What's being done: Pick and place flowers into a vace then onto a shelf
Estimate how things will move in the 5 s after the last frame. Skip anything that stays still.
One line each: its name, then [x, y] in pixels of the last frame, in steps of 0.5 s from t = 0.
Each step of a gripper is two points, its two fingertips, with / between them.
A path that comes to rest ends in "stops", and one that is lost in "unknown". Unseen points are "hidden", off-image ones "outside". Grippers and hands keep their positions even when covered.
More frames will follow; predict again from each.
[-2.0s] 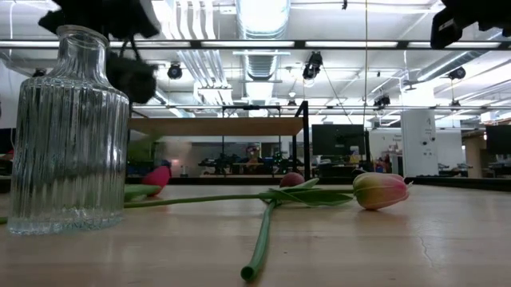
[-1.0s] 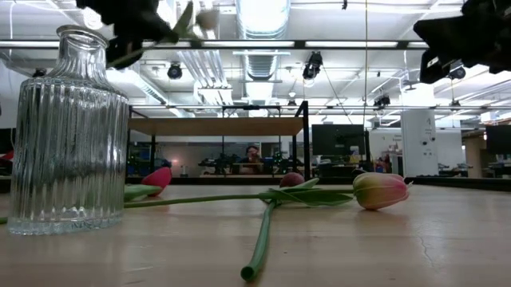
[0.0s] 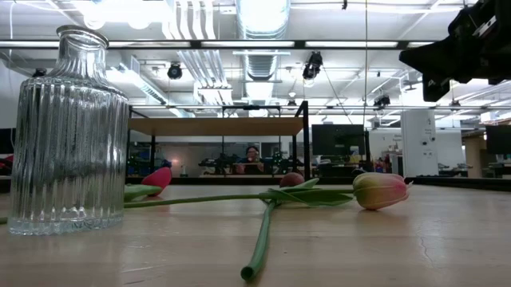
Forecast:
pale pink tulip: hidden [95, 11] [93, 30] [96, 41] [92, 49] [91, 53] stops
robot's left gripper: outside outside outside outside outside [139, 67]/[143, 45] [133, 133]/[149, 117] [133, 168]/[150, 158] [147, 158]/[165, 146] [131, 156]/[160, 137] [104, 180]/[138, 167]

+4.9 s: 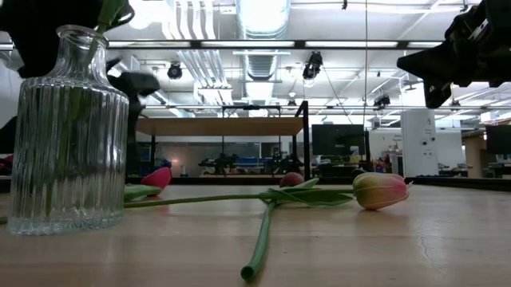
bright pink-red tulip: [132, 189] [132, 189] [127, 189] [121, 190] hidden hidden hidden [62, 8] [79, 12] [83, 16] [81, 28]
robot's left gripper: [108, 172]/[141, 158] [113, 187]/[147, 173] [99, 216]/[119, 212] [103, 182]/[103, 182] [145, 73]/[145, 73] outside outside outside outside outside outside

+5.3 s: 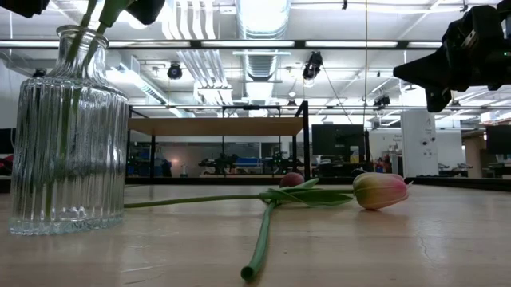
bright pink-red tulip: [80, 36] [83, 46] [85, 49] stops
robot's left gripper: outside outside outside outside outside outside outside [286, 54]/[297, 39] [270, 136]/[278, 123] [263, 155]/[264, 142] [233, 185]/[229, 178]
robot's right gripper: [394, 72]/[394, 72] [394, 76]/[394, 76] [394, 76]/[394, 76] [394, 76]/[394, 76] [394, 76]/[394, 76] [394, 80]/[394, 80] [394, 80]/[394, 80] [394, 80]/[394, 80] [393, 87]/[393, 87] [392, 96]/[392, 96] [390, 86]/[390, 86]

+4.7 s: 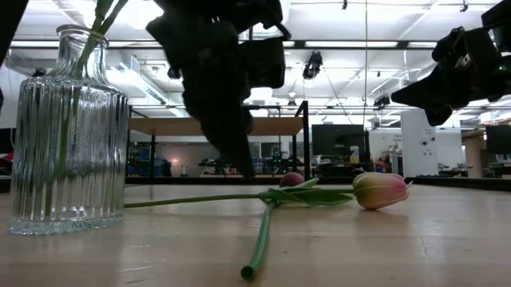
yellow and pink tulip: [275, 196] [275, 196] [281, 195] [292, 137] [290, 74] [278, 27] [273, 21] [278, 22] [283, 20] [288, 21] [288, 22]
dusky pink tulip: [271, 207] [271, 207] [271, 207] [247, 208] [237, 208] stops
robot's left gripper: [257, 161]/[256, 149] [226, 195]/[220, 189] [225, 195]/[224, 195] [241, 142]/[241, 142] [261, 85]/[261, 85] [284, 3]/[284, 3] outside outside outside outside outside
robot's right gripper: [392, 98]/[392, 98] [389, 78]/[389, 78] [389, 78]/[389, 78] [389, 77]/[389, 77] [388, 64]/[388, 64] [389, 56]/[389, 57] [396, 25]/[389, 43] outside/[381, 12] outside outside outside

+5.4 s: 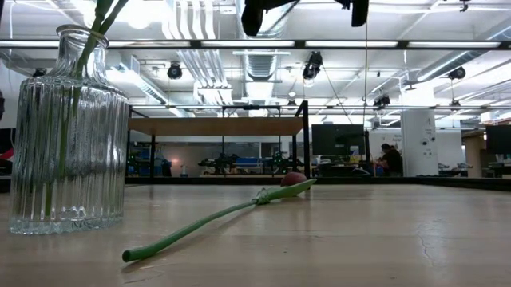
yellow and pink tulip: [279, 19] [308, 17] [335, 11] hidden hidden hidden hidden hidden hidden hidden hidden

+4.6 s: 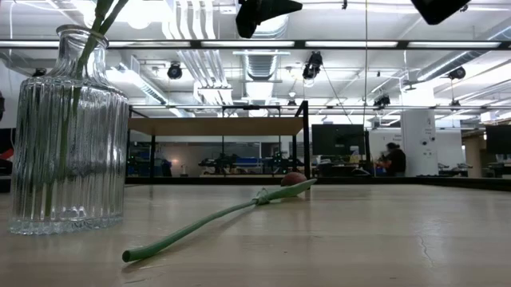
dusky pink tulip: [237, 208] [237, 208] [237, 208] [237, 208] [237, 208] [237, 208] [237, 208] [232, 207] [220, 206] [212, 206] hidden
robot's left gripper: outside outside outside [299, 2]/outside [299, 78]/[315, 51] [282, 125]/[306, 100] [267, 153]/[297, 132] [263, 188]/[296, 176] [259, 196]/[278, 191] [267, 181]/[267, 181] [308, 71]/[308, 71]

